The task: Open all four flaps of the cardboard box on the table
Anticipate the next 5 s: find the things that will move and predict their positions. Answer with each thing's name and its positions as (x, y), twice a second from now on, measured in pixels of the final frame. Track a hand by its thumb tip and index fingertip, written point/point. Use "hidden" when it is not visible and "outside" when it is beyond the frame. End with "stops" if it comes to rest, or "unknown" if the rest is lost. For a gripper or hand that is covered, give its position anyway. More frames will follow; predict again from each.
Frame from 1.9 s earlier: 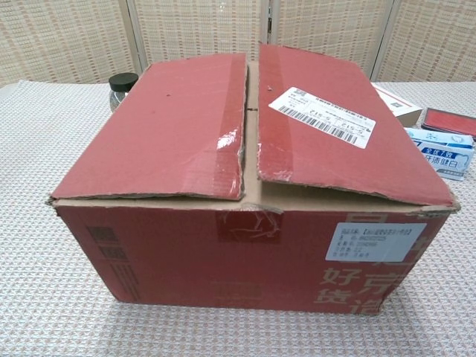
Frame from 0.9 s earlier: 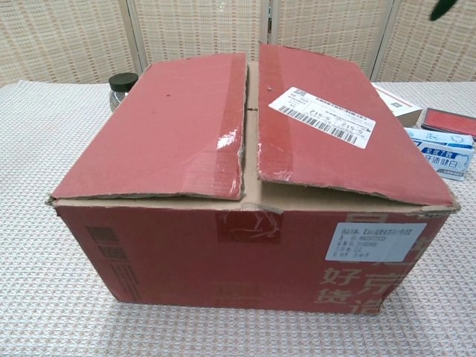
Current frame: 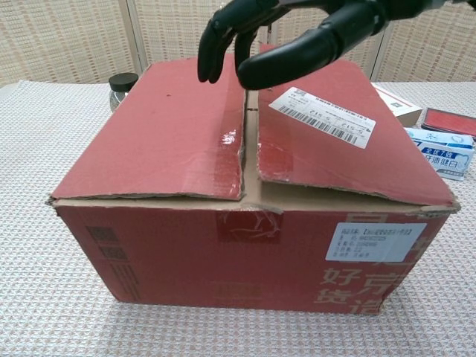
left robot hand: outside outside outside outside outside outside outside outside (187, 73)/(282, 92) (245, 134)/(287, 133) (230, 119)/(261, 121)
right robot hand: (242, 76)/(203, 80) (212, 133)/(197, 122) (232, 129)/(228, 120) (282, 76)/(277, 87) (328, 15)/(316, 51) outside outside outside outside outside outside

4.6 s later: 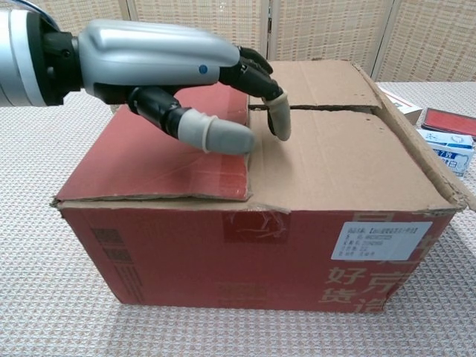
left robot hand: (251, 141)/(284, 138) (225, 114)/(255, 116) (188, 62)/(221, 81) outside outside outside outside (1, 31)/(40, 31) (0, 47)/(22, 40) (0, 48)/(13, 41) (0, 45)/(7, 38)
right robot hand: outside outside outside outside outside outside outside (424, 98)/(362, 3) (354, 108)/(297, 21) (320, 112)/(270, 31) (319, 76)/(276, 16)

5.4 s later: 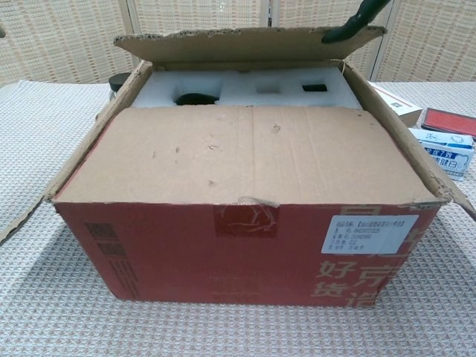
red cardboard box: (248, 176) (248, 176) (248, 176) (248, 176) (248, 176) (248, 176) (249, 180) (251, 184) stops
left robot hand: (0, 41)/(4, 35) outside (0, 22)/(24, 28) (26, 21)/(79, 35) (96, 39)/(142, 59) (176, 62)/(204, 87) (194, 76)/(210, 107) (192, 46)/(208, 84) (186, 15)/(205, 58) outside outside

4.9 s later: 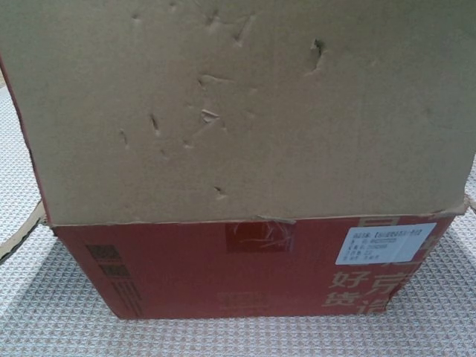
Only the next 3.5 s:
left robot hand: outside outside outside outside (83, 19)/(101, 77) (29, 3)/(76, 41) outside outside

